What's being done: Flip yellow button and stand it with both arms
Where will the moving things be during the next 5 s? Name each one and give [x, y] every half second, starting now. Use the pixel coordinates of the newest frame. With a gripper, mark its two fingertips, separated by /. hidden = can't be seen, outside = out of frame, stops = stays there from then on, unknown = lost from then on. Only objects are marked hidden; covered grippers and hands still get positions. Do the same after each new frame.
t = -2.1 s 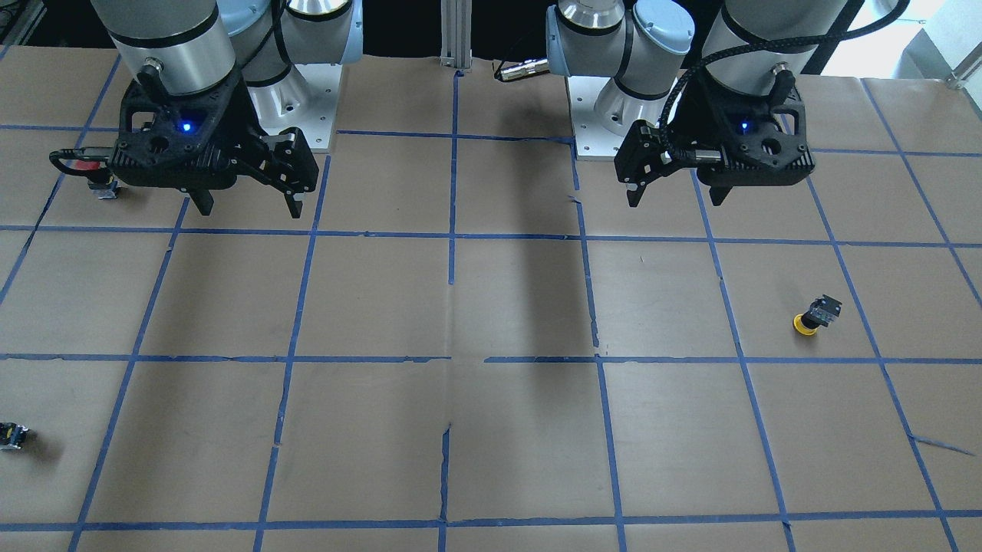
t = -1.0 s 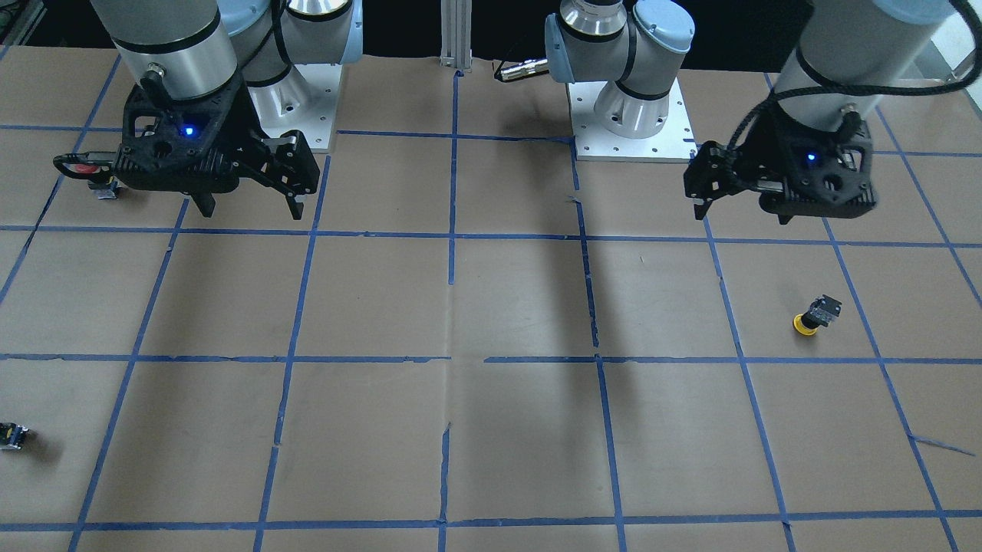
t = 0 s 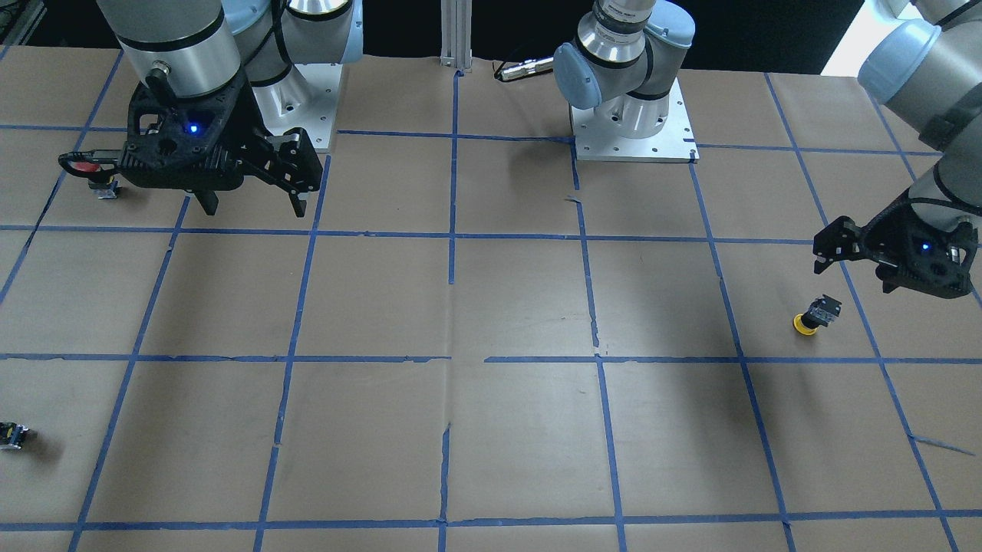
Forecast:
yellow push button: [816, 316] [816, 316] [816, 316] [816, 316] [801, 314] [779, 311] [695, 291] [599, 230] [503, 168] [451, 122] [441, 94]
robot's left gripper: [881, 286]/[817, 269] [871, 318]/[816, 295] [851, 322]/[800, 298] [840, 323]/[796, 302] [832, 324]/[810, 314] [820, 324]/[797, 316] [711, 294]/[690, 284] [562, 243]/[544, 227] [481, 174]/[472, 152] [450, 114]/[444, 90] [440, 90]/[438, 63]
robot's right gripper: [299, 211]/[219, 210] [302, 211]/[222, 210] [299, 212]/[219, 211] [300, 211]/[219, 210] [303, 209]/[222, 208] [302, 210]/[222, 209] [301, 211]/[221, 210] [295, 210]/[214, 208] [258, 198]/[183, 194] [277, 155]/[243, 154] [319, 88]/[323, 93]

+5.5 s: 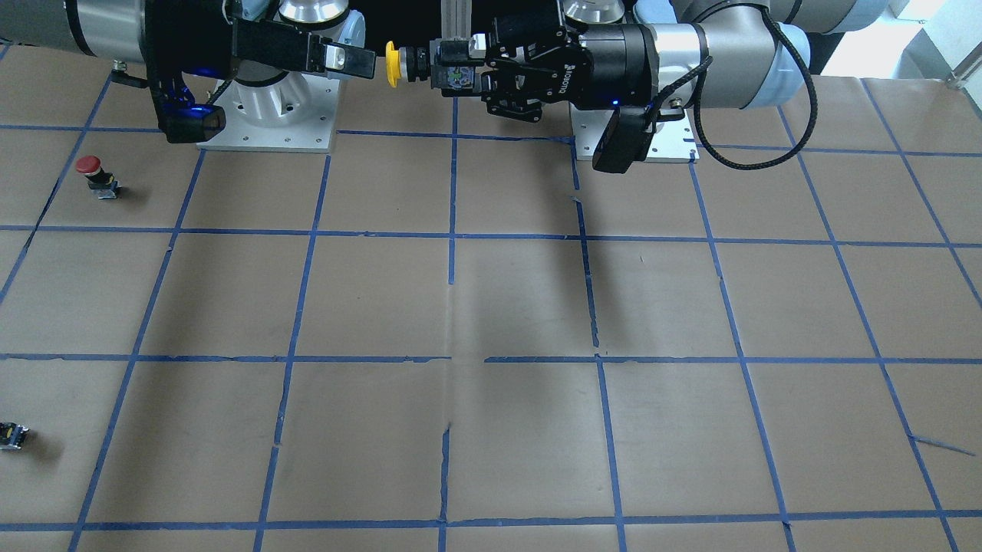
yellow push button: [431, 66] [431, 66] [431, 66] [432, 68] [427, 75] [414, 90] [365, 129] [281, 186] [194, 213] [120, 238] [58, 259]
robot's left gripper: [439, 82]/[438, 55] [438, 80]/[438, 52] [439, 84]/[439, 56] [439, 87]/[440, 60] [440, 87]/[440, 60] [458, 107]/[456, 51] [502, 148]/[491, 103] [571, 205]/[541, 186] [642, 229]/[593, 226] [698, 217]/[634, 225] [711, 200]/[641, 202]
robot's right gripper: [374, 64]/[372, 61] [386, 64]/[381, 61] [393, 63]/[387, 63] [405, 60]/[402, 60] [405, 58]/[402, 59] [397, 64]/[394, 67] [339, 119]/[332, 129] [273, 167]/[249, 180] [205, 193]/[180, 213] [104, 229]/[85, 251] [36, 245]/[25, 267]

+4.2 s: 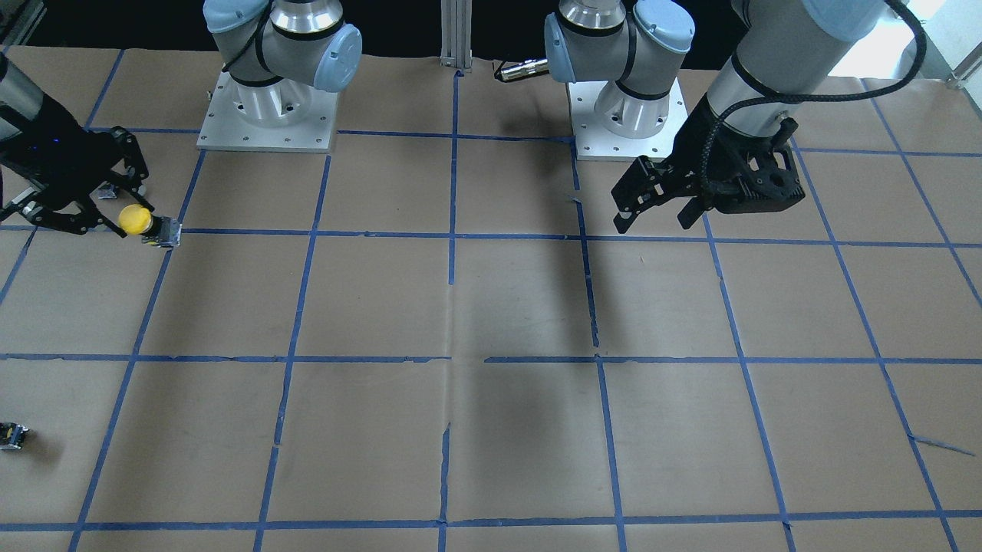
yellow push button: [150, 227] [89, 248] [33, 269] [48, 274] [59, 279] stops
robot's left gripper: [679, 225]/[620, 228] [707, 203]/[640, 210] [708, 201]/[638, 200] [713, 202]/[642, 200] [711, 203]/[642, 202] [696, 204]/[628, 201] stops
robot's right gripper: [150, 212]/[127, 234] [65, 234]/[49, 256] [27, 257]/[18, 277] [33, 268]/[37, 283] [51, 269]/[58, 281] [43, 264]/[52, 278] [42, 267]/[51, 282] [15, 256]/[24, 292] outside outside [84, 152]/[45, 219]

